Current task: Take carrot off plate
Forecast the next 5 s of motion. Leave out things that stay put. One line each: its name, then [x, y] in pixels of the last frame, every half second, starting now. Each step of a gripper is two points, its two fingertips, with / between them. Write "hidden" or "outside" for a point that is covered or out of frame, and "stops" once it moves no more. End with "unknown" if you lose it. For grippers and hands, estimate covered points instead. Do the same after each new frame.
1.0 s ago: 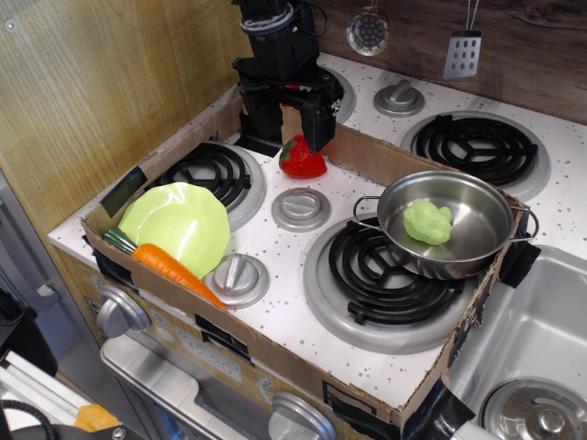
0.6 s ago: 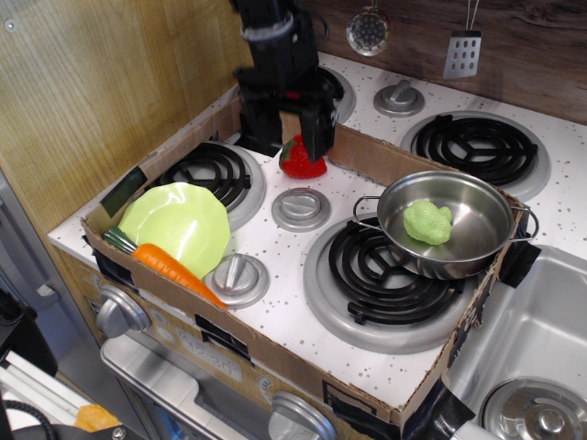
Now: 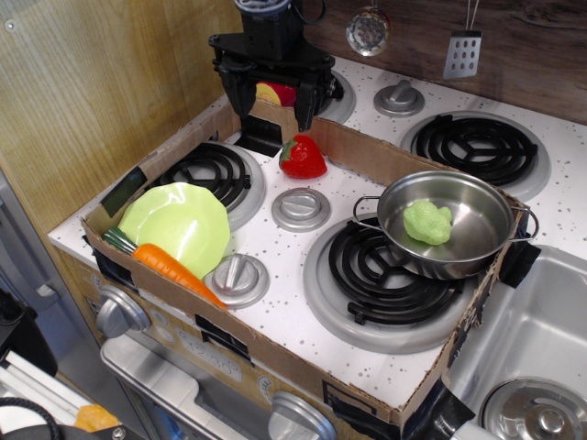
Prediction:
orange toy carrot: [163, 264] [163, 264] [163, 264] [163, 264] [163, 264] [163, 264] [167, 263] [172, 262] [177, 260] [176, 251] [184, 192]
black robot gripper: [243, 116]/[304, 129] [206, 132]/[273, 122] [173, 159]/[240, 145] [166, 185]/[228, 160] [157, 221]/[214, 188] [150, 247]/[207, 212] [148, 256]/[201, 223] [147, 261]/[196, 230] [147, 267]/[191, 238] [146, 255]/[186, 229] [154, 188]/[196, 169]

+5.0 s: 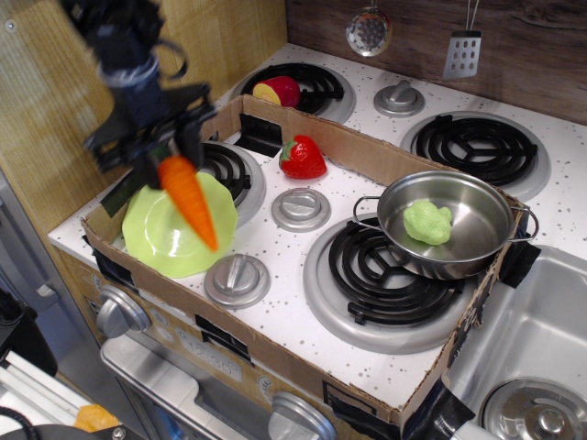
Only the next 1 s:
orange toy carrot: [184, 192] [207, 178] [229, 163]
black robot gripper: [154, 188]/[196, 169] [181, 172]/[221, 158] [208, 156]/[245, 147]

